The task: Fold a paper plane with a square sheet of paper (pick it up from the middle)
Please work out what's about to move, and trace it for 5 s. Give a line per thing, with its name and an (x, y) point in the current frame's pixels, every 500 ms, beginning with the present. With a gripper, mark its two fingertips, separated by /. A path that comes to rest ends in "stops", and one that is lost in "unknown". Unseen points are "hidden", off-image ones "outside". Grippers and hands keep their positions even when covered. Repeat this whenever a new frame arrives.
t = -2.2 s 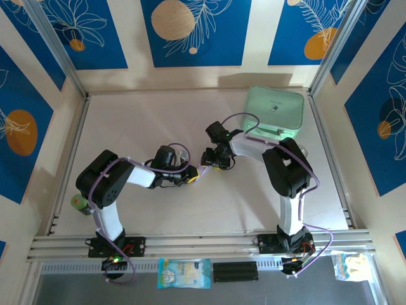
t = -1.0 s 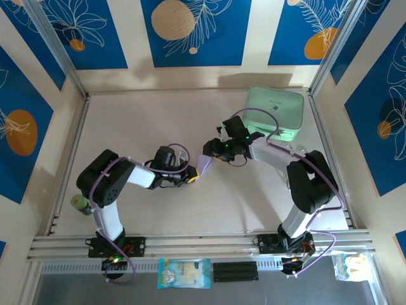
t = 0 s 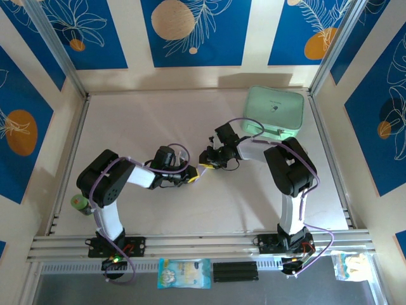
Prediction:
robot's left gripper: (199, 176)/(199, 176) (199, 176)/(200, 175) (194, 178)/(197, 175) (200, 169)/(203, 168) (201, 175)/(202, 175) (200, 177)/(201, 177) (199, 178)/(200, 178) (193, 185)/(193, 185) (198, 175)/(198, 175) stops

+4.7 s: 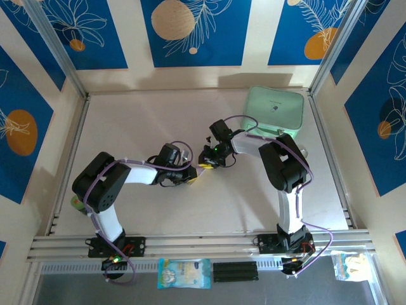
robot's left gripper: (197, 176)/(197, 176) (197, 176)/(197, 176) (197, 176)/(197, 176) (197, 176)/(197, 175) (197, 176)/(197, 176) (197, 176)/(197, 176) (197, 176)/(197, 176) (197, 176)/(197, 176) (197, 176)/(197, 176) (197, 176)/(197, 176) (204, 167)/(204, 167)
robot's right gripper: (201, 164)/(205, 166) (208, 155)/(211, 156) (212, 153)/(215, 154) (218, 149)/(219, 150) (207, 155)/(207, 155) (202, 169)/(202, 169) (206, 165)/(206, 166) (221, 152)/(221, 152) (220, 142)/(220, 142) (206, 161)/(206, 162) (206, 161)/(206, 161)

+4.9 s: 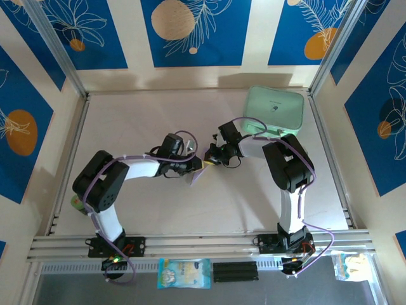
purple paper plane: (206, 162) (206, 162) (206, 162) (206, 162) (206, 162) (206, 162) (207, 163) (204, 162) (192, 159) (186, 169) (186, 171)
robot's left gripper: (203, 167)/(203, 167) (203, 173)/(203, 173) (198, 180)/(199, 180) (190, 191)/(190, 191) (169, 166)/(182, 164) (151, 163)/(171, 158) (151, 163)/(171, 159) (151, 163)/(170, 159) (148, 164)/(166, 157) (159, 167)/(172, 159) (175, 173)/(179, 170)
robot's right gripper: (206, 161)/(206, 161) (206, 161)/(206, 161) (206, 162)/(206, 162) (206, 162)/(206, 162) (201, 145)/(209, 148) (200, 155)/(211, 157) (204, 160)/(213, 162) (209, 162)/(213, 163) (201, 155)/(201, 155) (191, 168)/(191, 168) (192, 168)/(192, 168)

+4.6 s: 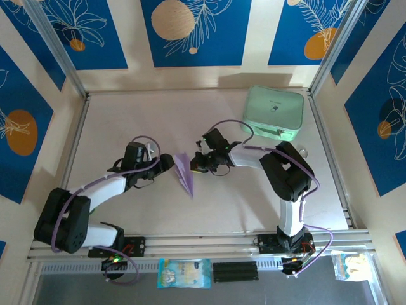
robot's left gripper: (162, 169)/(173, 162) (176, 173)/(179, 171) (180, 170)/(180, 170) (175, 169)/(175, 168) (172, 172)/(172, 172) (173, 173)/(178, 169) (182, 180)/(187, 177) (186, 178)/(190, 175) (189, 179)/(195, 176) stops
robot's right gripper: (192, 169)/(192, 169) (192, 168)/(192, 168) (193, 169)/(193, 169) (199, 168)/(199, 168) (201, 170)/(201, 170) (199, 170)/(199, 170) (199, 170)/(199, 170) (199, 170)/(199, 170) (199, 170)/(199, 170) (197, 169)/(197, 169) (196, 169)/(196, 169)

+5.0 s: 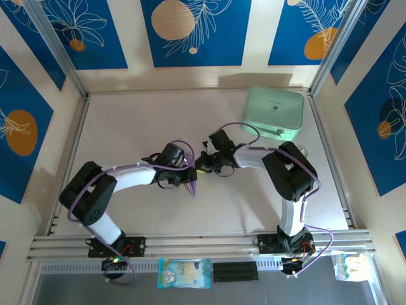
purple paper plane: (190, 172) (188, 169) (186, 167) (185, 167) (184, 170) (185, 168) (188, 150) (190, 136) (190, 134) stops
robot's left gripper: (189, 180)/(196, 179) (188, 181)/(192, 180) (189, 177)/(189, 177) (183, 175)/(183, 175) (181, 178)/(184, 178) (185, 178)/(186, 178) (186, 153)/(187, 153) (188, 146)/(188, 146) (185, 144)/(191, 144) (182, 143)/(191, 143) (180, 142)/(190, 142)
robot's right gripper: (196, 169)/(196, 169) (196, 169)/(196, 169) (199, 162)/(206, 164) (216, 157)/(225, 160) (217, 157)/(226, 161) (217, 157)/(226, 161) (221, 151)/(235, 156) (225, 153)/(239, 158) stops

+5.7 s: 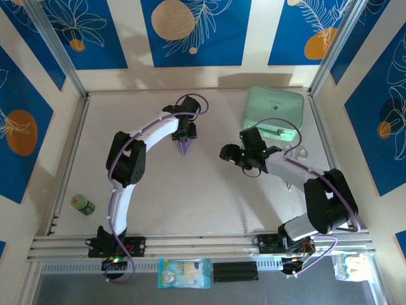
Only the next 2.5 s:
robot's left gripper: (179, 137)/(190, 136) (153, 124)/(175, 119) (107, 156)/(130, 152) (115, 150)/(137, 150) (121, 146)/(142, 147) (121, 145)/(142, 146)
robot's right gripper: (224, 155)/(238, 160) (235, 134)/(256, 138) (265, 146)/(288, 151) (262, 143)/(285, 144) (257, 145)/(277, 144) (257, 142)/(278, 141)

